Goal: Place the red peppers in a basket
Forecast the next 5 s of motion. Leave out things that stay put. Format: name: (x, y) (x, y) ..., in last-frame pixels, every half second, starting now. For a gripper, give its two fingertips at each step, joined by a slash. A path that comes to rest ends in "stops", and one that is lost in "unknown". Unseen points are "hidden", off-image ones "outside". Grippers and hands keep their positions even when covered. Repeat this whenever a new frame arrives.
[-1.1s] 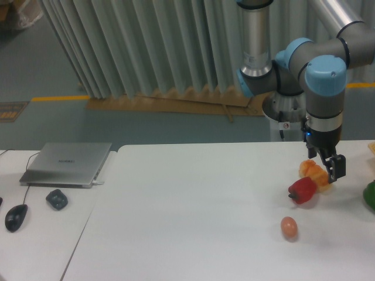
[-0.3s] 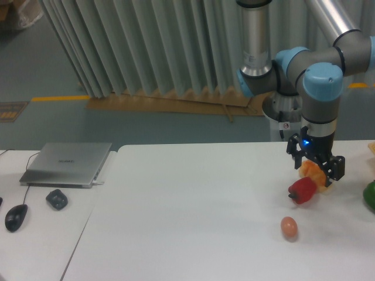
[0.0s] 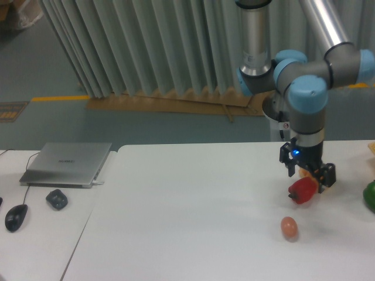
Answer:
red bell pepper: (302, 190) (302, 190) (302, 190) (310, 187) (326, 179) (342, 171) (350, 167) hidden hidden hidden hidden
gripper: (322, 191)/(294, 176) (309, 196)/(285, 179) (311, 195)/(289, 177) (313, 197)/(291, 180) (309, 195)/(299, 186) (331, 178)/(321, 168) outside/(372, 157) outside outside outside outside

